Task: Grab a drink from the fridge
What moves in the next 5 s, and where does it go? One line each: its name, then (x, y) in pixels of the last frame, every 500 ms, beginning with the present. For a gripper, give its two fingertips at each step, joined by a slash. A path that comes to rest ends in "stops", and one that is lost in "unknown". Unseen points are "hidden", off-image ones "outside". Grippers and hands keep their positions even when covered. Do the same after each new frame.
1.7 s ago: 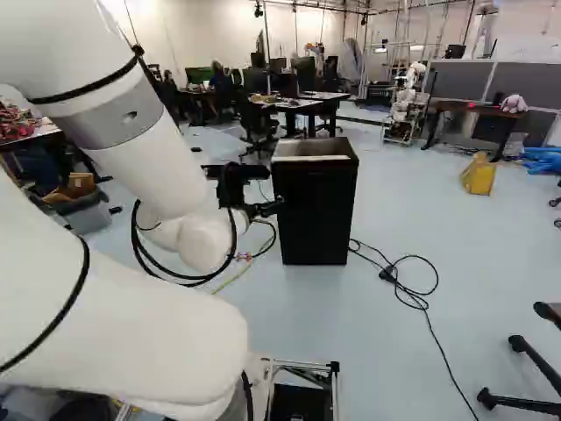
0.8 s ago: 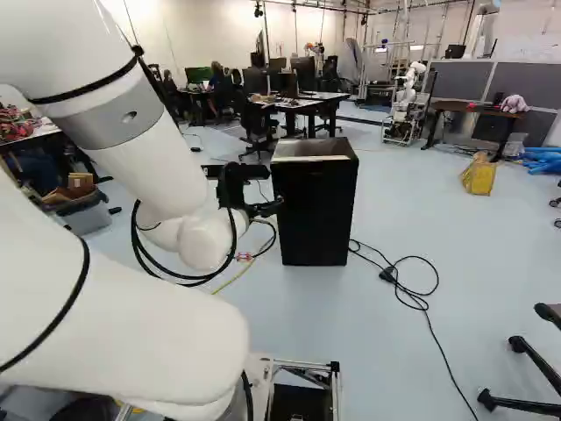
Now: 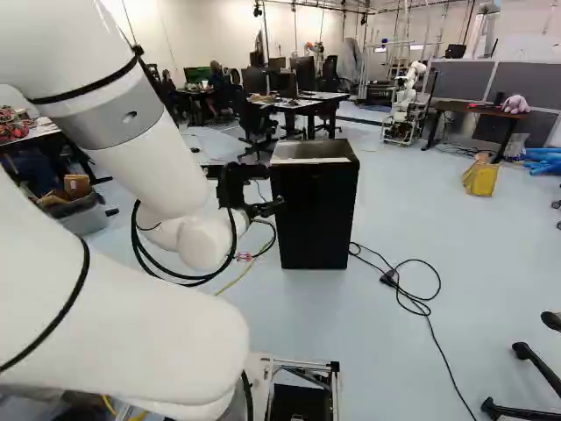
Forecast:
black mini fridge door: (315, 216) (314, 218) (314, 220) (314, 223) (314, 226) (316, 229) (316, 232) (317, 234) (318, 236) stops

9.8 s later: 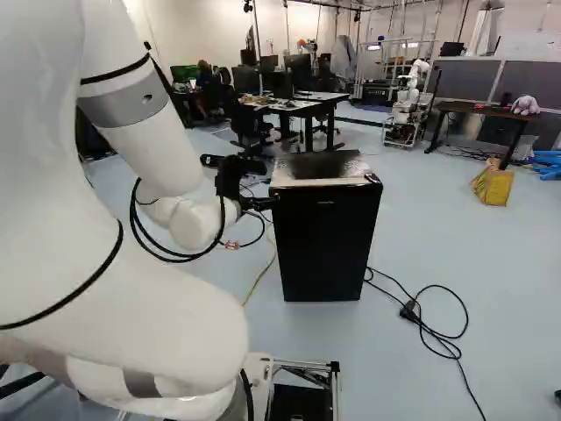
robot's right gripper: (242, 191)/(278, 197) (244, 189)/(279, 197) (248, 194)/(280, 204) (251, 197)/(281, 208) (253, 198)/(282, 209) (255, 199)/(282, 209) (259, 200)/(284, 211) (263, 201)/(286, 213) (265, 200)/(286, 214) (264, 196)/(283, 210) (266, 195)/(284, 210)

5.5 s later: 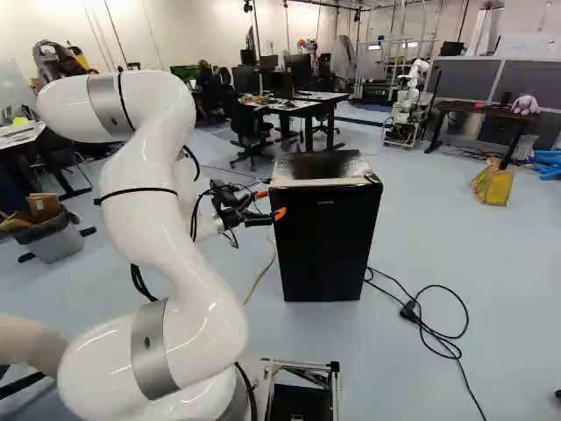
black mini fridge door: (324, 242) (324, 242) (325, 244) (326, 249) (327, 255) (329, 259) (330, 262) (334, 267) (339, 274) (345, 278) (353, 282)
robot's right gripper: (270, 196)/(287, 212) (273, 196)/(289, 213) (275, 198)/(290, 216) (274, 204)/(290, 222) (274, 213)/(290, 231) (277, 215)/(292, 234) (286, 219)/(298, 241) (296, 227)/(305, 252) (308, 238)/(311, 268) (325, 248)/(317, 284) (343, 253)/(323, 292)

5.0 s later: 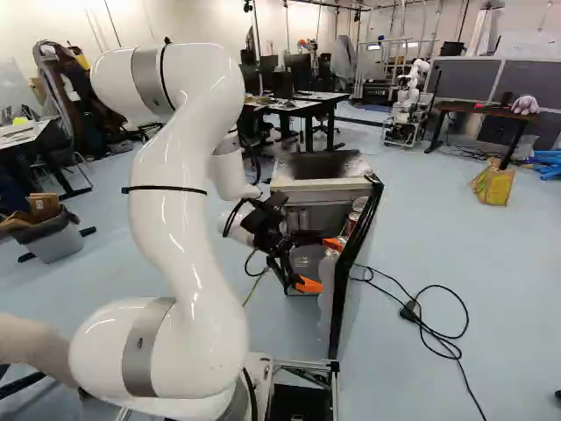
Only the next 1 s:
black mini fridge door: (353, 282) (361, 284) (373, 285)
robot's right gripper: (343, 253)/(323, 292) (363, 255)/(336, 293) (385, 255)/(352, 290)

